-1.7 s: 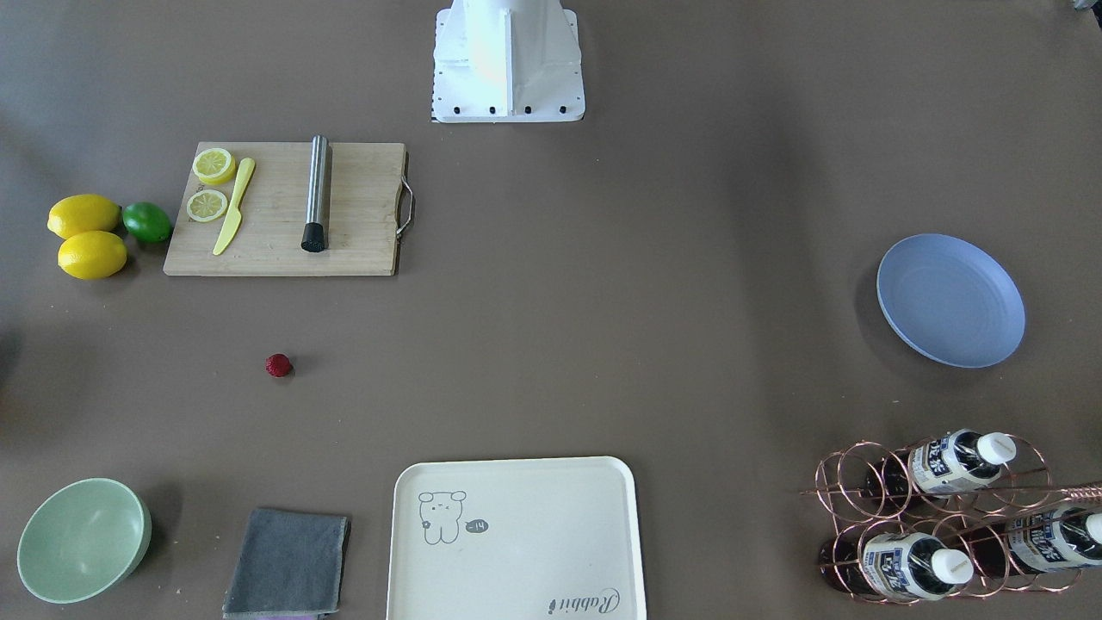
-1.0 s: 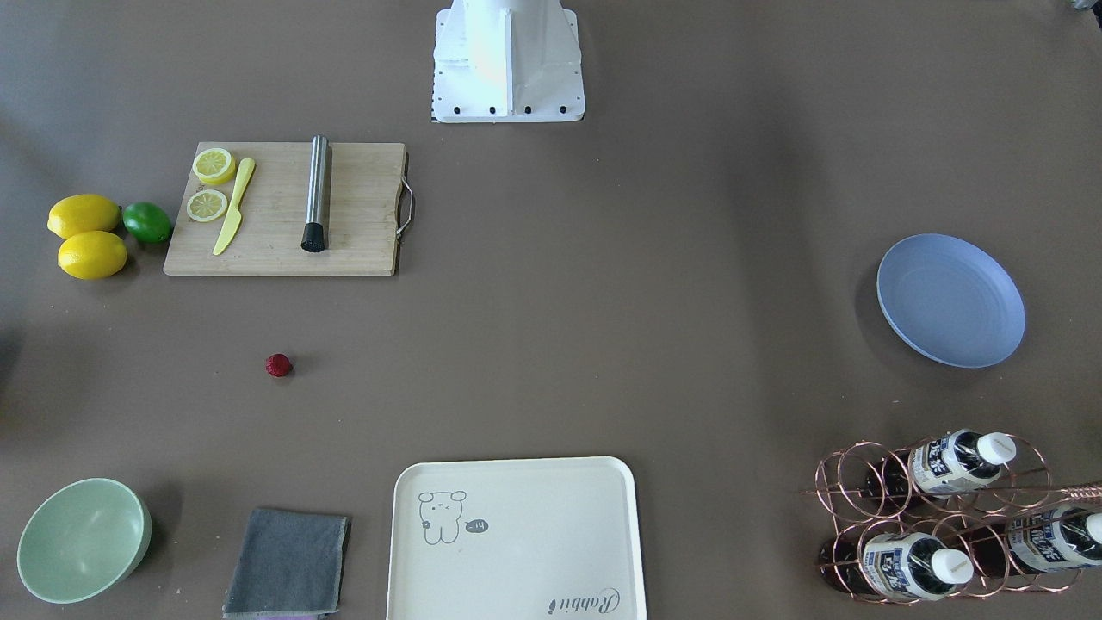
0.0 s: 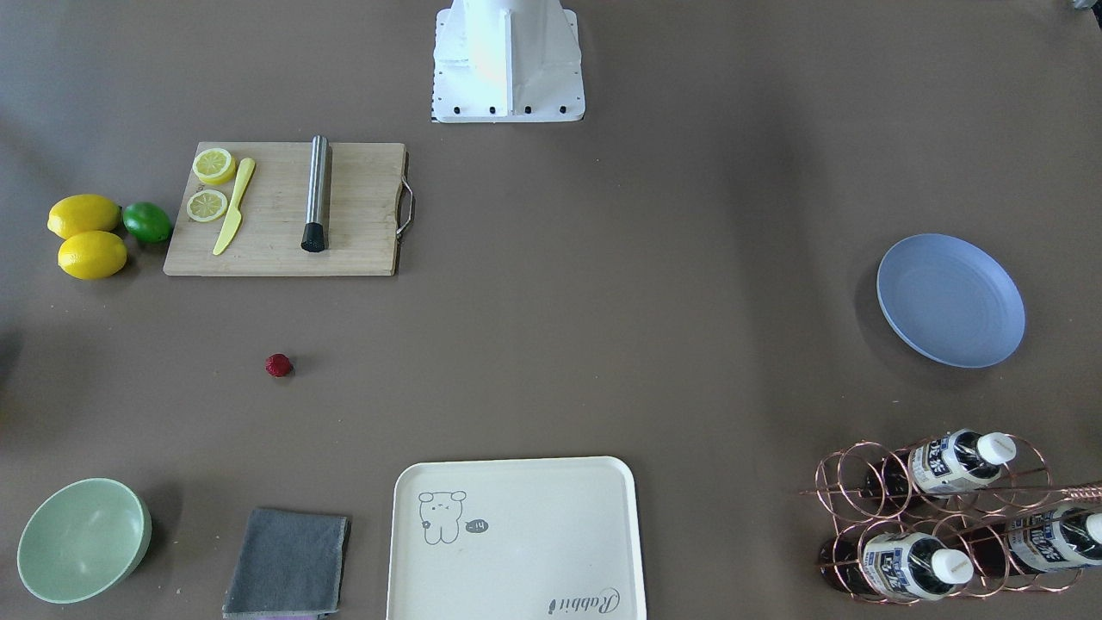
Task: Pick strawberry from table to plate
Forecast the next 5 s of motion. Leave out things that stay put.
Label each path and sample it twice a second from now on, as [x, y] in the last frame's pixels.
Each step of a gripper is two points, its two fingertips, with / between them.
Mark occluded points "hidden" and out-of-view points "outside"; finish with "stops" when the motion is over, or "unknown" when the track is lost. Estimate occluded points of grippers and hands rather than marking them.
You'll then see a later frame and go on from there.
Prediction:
blue plate: [950, 300] [950, 300] [950, 300] [950, 300] [950, 300] [950, 300] [950, 300] [950, 300] [950, 300] [950, 299] [938, 276]
robot's left gripper: outside outside outside outside outside outside outside/[1052, 275] [1069, 296]/[1016, 282] [1047, 296]/[996, 280] [1039, 295]/[990, 279] [1015, 293]/[985, 283]

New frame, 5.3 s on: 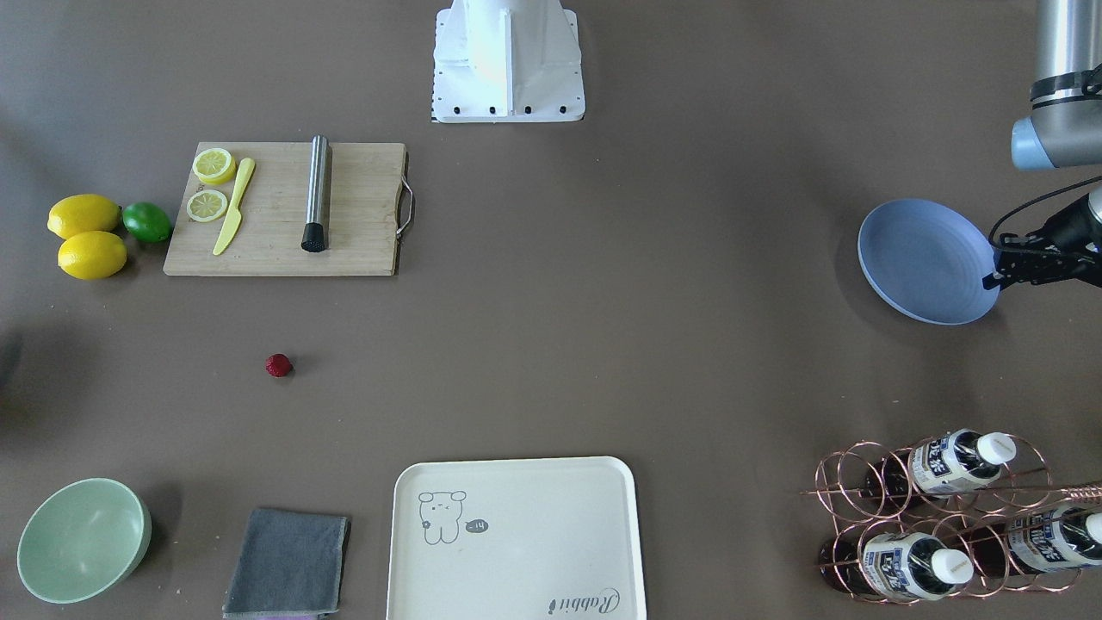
blue plate: [930, 262] [899, 266] [813, 269] [720, 272] [626, 275] [562, 271] [505, 264] [496, 262] stops
robot's left gripper: [991, 287]/[983, 284] [963, 280]/[961, 279] [925, 265]/[923, 264] [818, 268]/[816, 268] [678, 275]/[676, 275] [583, 263]/[580, 263] [567, 258]/[565, 258] [565, 256]/[563, 256] [588, 263]/[554, 260] [624, 271]/[569, 265] [647, 272]/[589, 263]
robot's right gripper: outside outside outside [68, 291]/outside [141, 306]/[69, 308] [204, 305]/[135, 306] [227, 304]/[159, 307] [231, 308]/[163, 310] [233, 309]/[166, 310] [251, 323]/[185, 324] [285, 348]/[223, 348]

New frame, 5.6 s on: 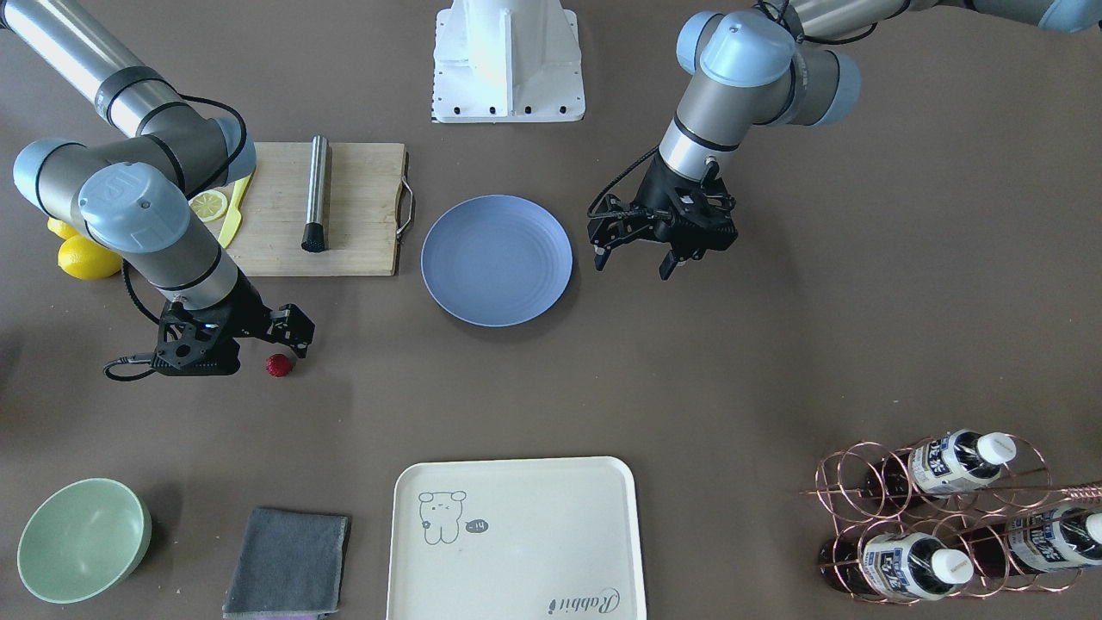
red strawberry: [279, 365] [279, 365] [279, 365] [296, 356] [330, 337] [369, 315] [422, 287] [475, 258] [490, 256] [504, 253] [504, 253]
robot's left gripper: [659, 276]/[600, 266] [660, 275]/[601, 266] [661, 276]/[602, 267] [663, 274]/[603, 265] [727, 287]/[664, 271] [856, 290]/[789, 272] [950, 264]/[887, 247] [986, 254]/[925, 238] [1031, 255]/[967, 238] [1039, 253]/[974, 238] [1041, 253]/[978, 239]
robot's right gripper: [299, 354]/[237, 355] [300, 361]/[240, 361] [288, 369]/[256, 367] [288, 375]/[268, 375] [311, 362]/[291, 361] [392, 314]/[372, 313] [464, 277]/[444, 277] [482, 263]/[463, 264] [497, 260]/[480, 261] [511, 257]/[482, 259] [506, 265]/[445, 269]

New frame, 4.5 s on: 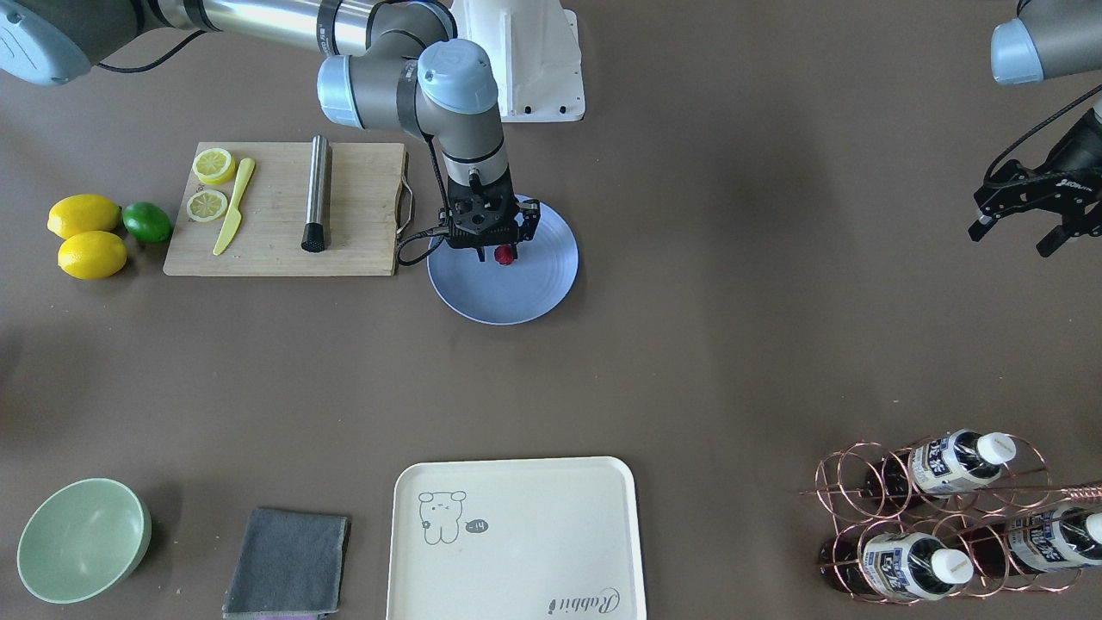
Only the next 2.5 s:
robot's left gripper: [1039, 253]/[974, 238] [1041, 254]/[977, 239] outside/[1054, 225] outside stops
robot's right gripper: [510, 257]/[484, 259] [509, 264]/[448, 268] [390, 271]/[324, 276] [195, 277]/[121, 289] outside outside

